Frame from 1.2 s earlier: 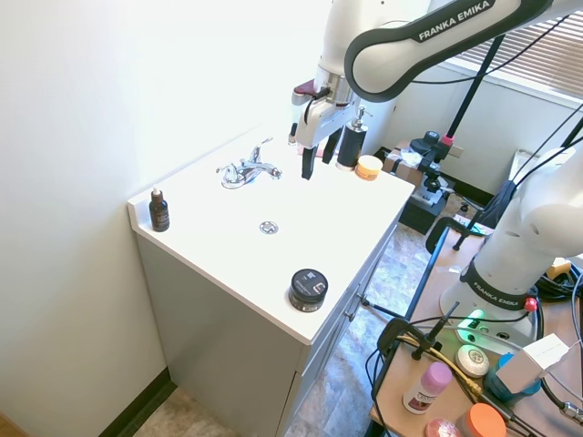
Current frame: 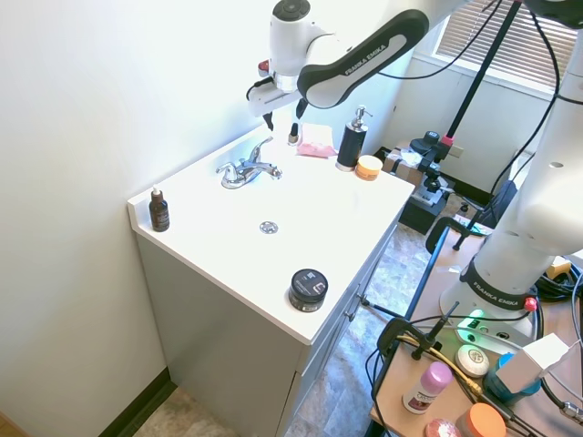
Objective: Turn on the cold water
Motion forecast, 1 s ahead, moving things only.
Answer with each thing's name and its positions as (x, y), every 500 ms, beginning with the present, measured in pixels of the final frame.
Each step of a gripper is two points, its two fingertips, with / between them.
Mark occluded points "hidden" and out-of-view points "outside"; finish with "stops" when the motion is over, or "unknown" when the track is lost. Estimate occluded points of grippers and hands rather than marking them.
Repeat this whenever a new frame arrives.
robot gripper: (272, 130)/(299, 118) (271, 144)/(294, 135) (282, 153)/(308, 143)

